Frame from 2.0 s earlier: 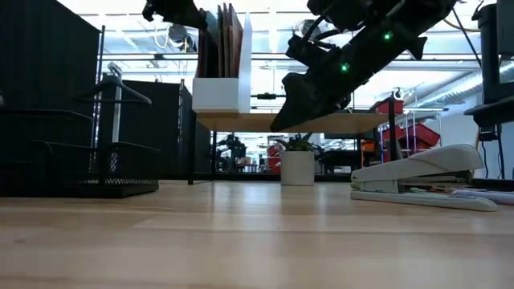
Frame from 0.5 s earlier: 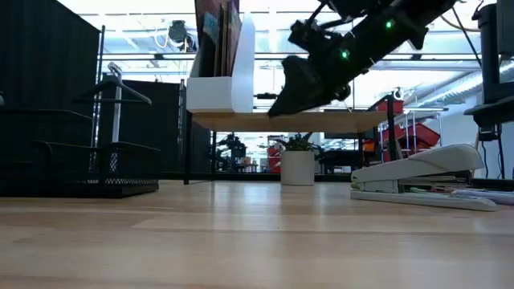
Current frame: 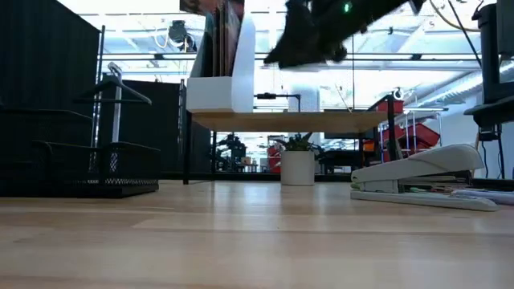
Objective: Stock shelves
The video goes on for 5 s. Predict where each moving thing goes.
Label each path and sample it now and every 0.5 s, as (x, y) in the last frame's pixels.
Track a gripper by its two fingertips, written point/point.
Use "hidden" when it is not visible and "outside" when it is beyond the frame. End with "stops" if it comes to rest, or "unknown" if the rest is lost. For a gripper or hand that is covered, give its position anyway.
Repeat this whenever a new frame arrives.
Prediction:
pink landscape notebook: (209, 2) hidden hidden hidden (239, 2) (254, 43) (251, 99) (238, 159) (235, 177) (221, 188) (214, 193)
right gripper: (263, 61)/(279, 67) outside outside outside outside (281, 26)/(285, 29) (274, 66)/(278, 69) (266, 131)/(270, 134) (267, 145)/(278, 162) (281, 84)/(291, 109) (290, 59)/(298, 80)

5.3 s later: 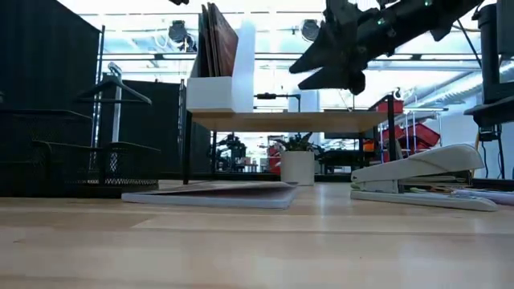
gray and blue geyser notebook: (207, 60) (207, 60) (207, 60) (207, 60) (207, 59) (207, 59) (210, 37) (215, 4) hidden hidden hidden
reddish-brown notebook: (224, 56) (225, 56) (228, 55) (227, 55) (228, 55) (230, 54) (231, 47) (230, 51) (225, 53) (220, 56) (219, 56)
left gripper: (178, 5)/(188, 4) (189, 23)/(200, 22) (196, 24)/(206, 19) (201, 20)/(209, 15) (205, 24)/(212, 19) (210, 27)/(214, 24) outside outside outside outside outside
right gripper: (289, 71)/(298, 87) (287, 92)/(298, 104) (287, 92)/(298, 104) (287, 92)/(298, 104) (287, 92)/(298, 104) (287, 92)/(298, 104) (287, 92)/(298, 104) (269, 51)/(277, 60) outside outside outside

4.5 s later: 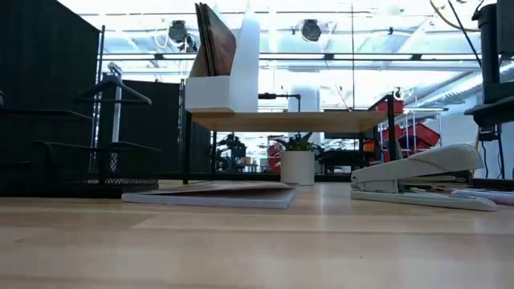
gray and blue geyser notebook: hidden hidden hidden (247, 31) (225, 91) (215, 153) (212, 160) (238, 152) (242, 185) stops
right gripper: outside outside outside outside (239, 67)/(244, 70) (239, 131)/(244, 133) (257, 128)/(257, 163) (278, 111)/(296, 132) (286, 70)/(297, 94) (290, 58)/(299, 80) (295, 64)/(304, 82)

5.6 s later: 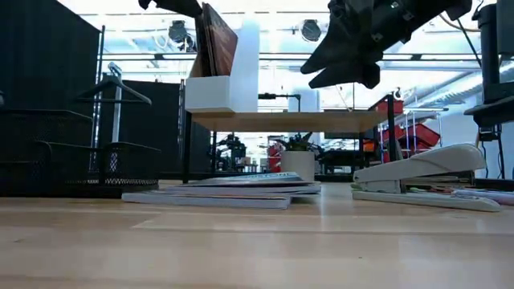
Acadia notebook: (209, 56) (209, 56) (210, 55) (210, 33) (211, 6) (198, 3) hidden hidden (214, 1) (219, 2) (221, 35)
reddish-brown notebook: (222, 56) (226, 55) (230, 53) (232, 43) (231, 50) (230, 52) (230, 53) (224, 55) (218, 56) stops
left gripper: (198, 18)/(205, 14) (204, 18)/(210, 14) (211, 22)/(216, 18) outside outside outside outside outside outside outside outside
right gripper: (300, 71)/(309, 85) (300, 71)/(309, 85) (300, 71)/(309, 85) (300, 71)/(309, 85) (296, 61)/(303, 75) (287, 24)/(293, 32) outside outside outside outside outside

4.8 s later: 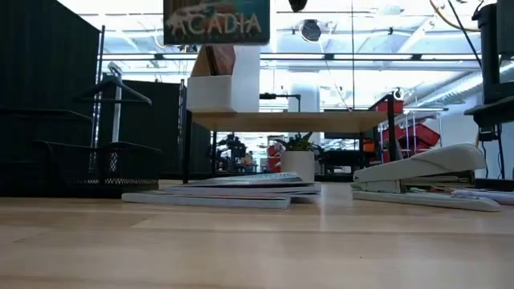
pink landscape notebook: (214, 197) (214, 197) (214, 197) (214, 197) (214, 197) (214, 197) (214, 197) (210, 198) (206, 198) (202, 198) (201, 198)
gray and blue geyser notebook: (243, 185) (243, 185) (243, 185) (250, 188) (250, 189) (247, 189) (233, 189) (225, 189) (219, 189) (212, 189) (211, 189)
Acadia notebook: (217, 4) (227, 80) (237, 157) (228, 173) (213, 181) (210, 181) (197, 181) (193, 181) (190, 181) stops
white stapler: (426, 178) (426, 178) (426, 178) (426, 178) (426, 178) (432, 178) (443, 179) stops
left gripper: outside outside outside outside outside outside (151, 72)/(156, 70) (154, 65)/(159, 63) (159, 56)/(163, 54) (163, 48)/(167, 46) (127, 107)/(133, 105)
right gripper: outside outside (264, 137)/(268, 140) (271, 149)/(278, 161) (295, 150)/(305, 165) (322, 182)/(327, 186) (304, 190)/(309, 194) (297, 173)/(301, 177) (293, 149)/(296, 153) (288, 126)/(291, 130) (286, 125)/(289, 130)

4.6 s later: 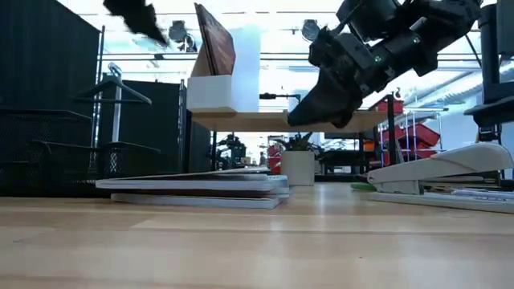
Acadia notebook: (188, 181) (188, 181) (188, 181) (188, 181) (188, 181) (191, 181) (197, 181) (203, 181) stops
black mesh desk organizer: (74, 157) (74, 157) (63, 157) (63, 157) (63, 157) (60, 157) (56, 157) (51, 157) stops
left gripper: (164, 46)/(168, 44) (117, 123)/(124, 120) (90, 182)/(98, 181) (145, 113)/(150, 111) (160, 153)/(168, 151) (154, 169)/(163, 168) (165, 145)/(173, 144) (177, 122)/(183, 120) (182, 40)/(186, 39) (181, 7)/(190, 4) (187, 14)/(201, 7)
right gripper: (288, 121)/(290, 125) (286, 126)/(289, 131) (287, 127)/(289, 131) (287, 128)/(290, 132) (296, 159)/(299, 164) (301, 174)/(305, 178) (301, 165)/(304, 169) (300, 156)/(304, 160) (277, 152)/(281, 157) (267, 167)/(271, 172) (267, 169)/(271, 173)

